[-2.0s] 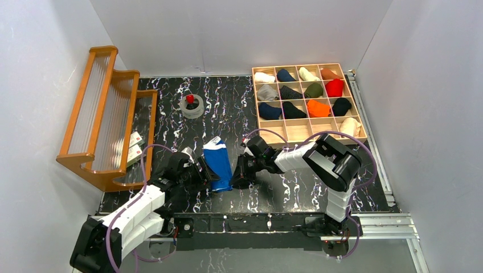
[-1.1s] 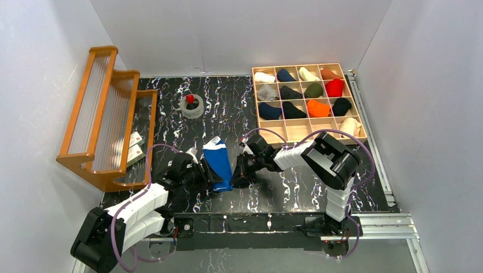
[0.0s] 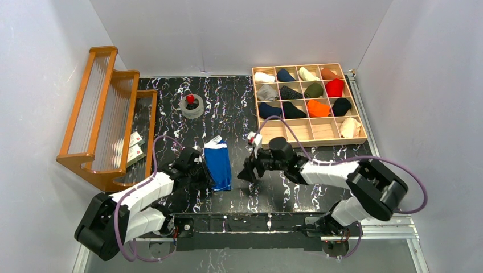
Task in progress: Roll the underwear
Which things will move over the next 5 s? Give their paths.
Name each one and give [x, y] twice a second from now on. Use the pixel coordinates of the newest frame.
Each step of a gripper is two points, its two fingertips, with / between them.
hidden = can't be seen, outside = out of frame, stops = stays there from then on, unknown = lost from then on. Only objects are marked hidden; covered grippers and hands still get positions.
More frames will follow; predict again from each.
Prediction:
robot's left gripper: [215, 184]/[215, 184] [210, 178]/[210, 178] [210, 178]/[210, 178] [210, 178]/[211, 178] [211, 178]/[211, 178] [211, 178]/[211, 178] [211, 178]/[211, 178] [211, 178]/[211, 178] [211, 178]/[211, 178] [205, 177]/[213, 175] [199, 179]/[210, 173]
robot's right gripper: [237, 176]/[244, 166] [231, 187]/[228, 171] [224, 183]/[221, 173] [224, 186]/[220, 175] [225, 187]/[221, 176] [224, 185]/[220, 177] [224, 184]/[222, 181] [225, 186]/[221, 176] [223, 184]/[221, 180] [221, 180]/[221, 180] [224, 184]/[224, 184]

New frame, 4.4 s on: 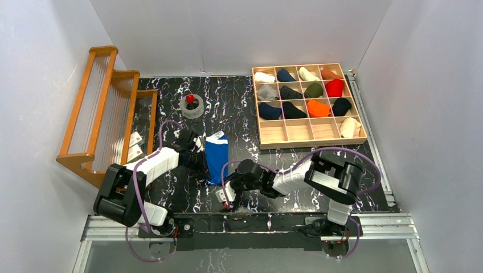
blue underwear with white waistband: [217, 159] [220, 162] [223, 166] [226, 169] [227, 171] [227, 170] stops
robot's left gripper: [211, 178]/[211, 178] [199, 178]/[211, 173] [202, 175]/[212, 169] [204, 172]/[214, 166] [206, 175]/[216, 169] [213, 185]/[224, 181] [217, 182]/[225, 179] [218, 181]/[221, 179] stops
robot's right gripper: [222, 182]/[222, 181] [222, 184]/[222, 184] [225, 182]/[225, 182] [229, 182]/[229, 182] [235, 182]/[235, 182] [235, 179]/[235, 179] [236, 178]/[236, 178] [234, 176]/[237, 177] [234, 169]/[241, 169] [240, 141]/[252, 131] [234, 196]/[231, 183]

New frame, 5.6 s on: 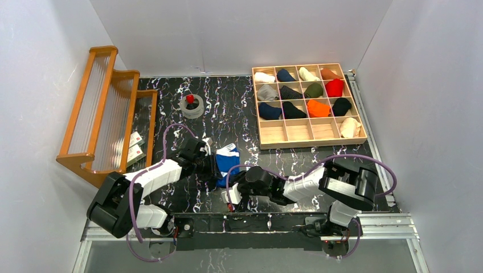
robot's left gripper: [219, 179]/[222, 178] [214, 178]/[225, 175] [212, 178]/[223, 174] [217, 177]/[218, 177] [206, 178]/[214, 175] [202, 174]/[212, 170] [209, 180]/[220, 177] [213, 180]/[222, 175] [217, 176]/[221, 174] stops
robot's right gripper: [232, 185]/[230, 177] [232, 180]/[231, 179] [229, 182]/[229, 181] [229, 182]/[229, 181] [230, 182]/[230, 182] [229, 180]/[229, 180] [230, 179]/[230, 179] [230, 178]/[231, 179] [229, 178]/[230, 178] [226, 175]/[231, 176] [232, 164]/[242, 155]

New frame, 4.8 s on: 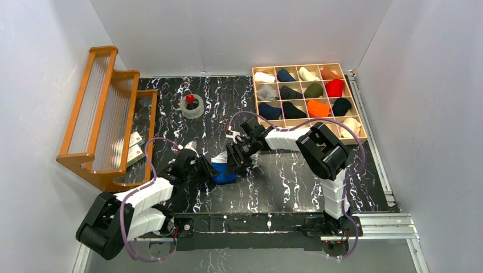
blue underwear with white waistband: [223, 169] [227, 169] [229, 170] [229, 170] [229, 170] [229, 174] [231, 175] [233, 175] [235, 174] [236, 173] [238, 170]
robot's left gripper: [216, 175]/[219, 174] [218, 174]/[220, 173] [220, 173]/[222, 173] [220, 174]/[222, 173] [219, 174]/[221, 173] [215, 177]/[221, 174] [208, 173]/[221, 168] [212, 175]/[225, 172] [219, 176]/[230, 175] [225, 174]/[230, 173] [227, 171]/[231, 170]
robot's right gripper: [226, 174]/[232, 174] [234, 159]/[245, 147] [235, 184]/[237, 167] [231, 189]/[229, 174] [230, 179]/[230, 178] [233, 182]/[233, 181] [235, 179]/[235, 179] [239, 176]/[239, 176] [240, 175]/[240, 175] [238, 173]/[241, 174] [242, 167]/[250, 162]

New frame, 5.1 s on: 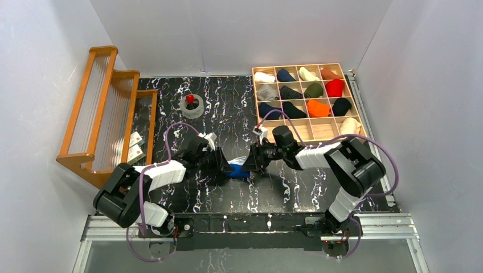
blue underwear with white waistband: [239, 169] [237, 170] [235, 169] [231, 167] [228, 176] stops
robot's left gripper: [227, 171]/[231, 170] [227, 171]/[231, 170] [227, 171]/[231, 170] [214, 170]/[227, 167] [211, 175]/[223, 171] [217, 175]/[224, 171] stops
robot's right gripper: [241, 168]/[248, 165] [240, 177]/[242, 163] [238, 173]/[238, 165] [231, 168]/[231, 168] [229, 174]/[229, 174] [230, 174]/[230, 174] [230, 177]/[232, 172] [233, 162]/[242, 150] [231, 173]/[236, 156] [226, 186]/[225, 168] [226, 182]/[226, 166]

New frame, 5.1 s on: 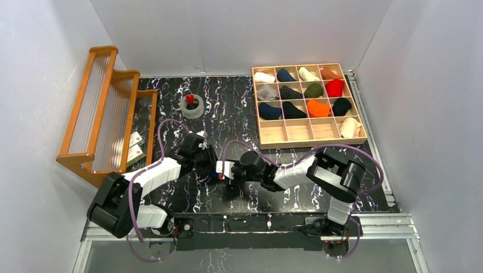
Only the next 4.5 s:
blue underwear with white waistband: [225, 174] [226, 166] [239, 150] [274, 122] [315, 117] [323, 118] [322, 116] [321, 128] stops
robot's left gripper: [216, 170]/[222, 169] [202, 164]/[215, 158] [199, 158]/[212, 152] [202, 160]/[214, 154] [204, 163]/[216, 158] [205, 165]/[217, 161] [204, 168]/[216, 164] stops
robot's right gripper: [226, 177]/[227, 167] [228, 168]/[230, 164] [241, 148]/[244, 145] [282, 114]/[286, 112] [324, 117]/[328, 114] [324, 123]/[327, 120] [322, 124]/[325, 121] [320, 133]/[323, 130] [319, 133]/[323, 127] [318, 134]/[326, 124]

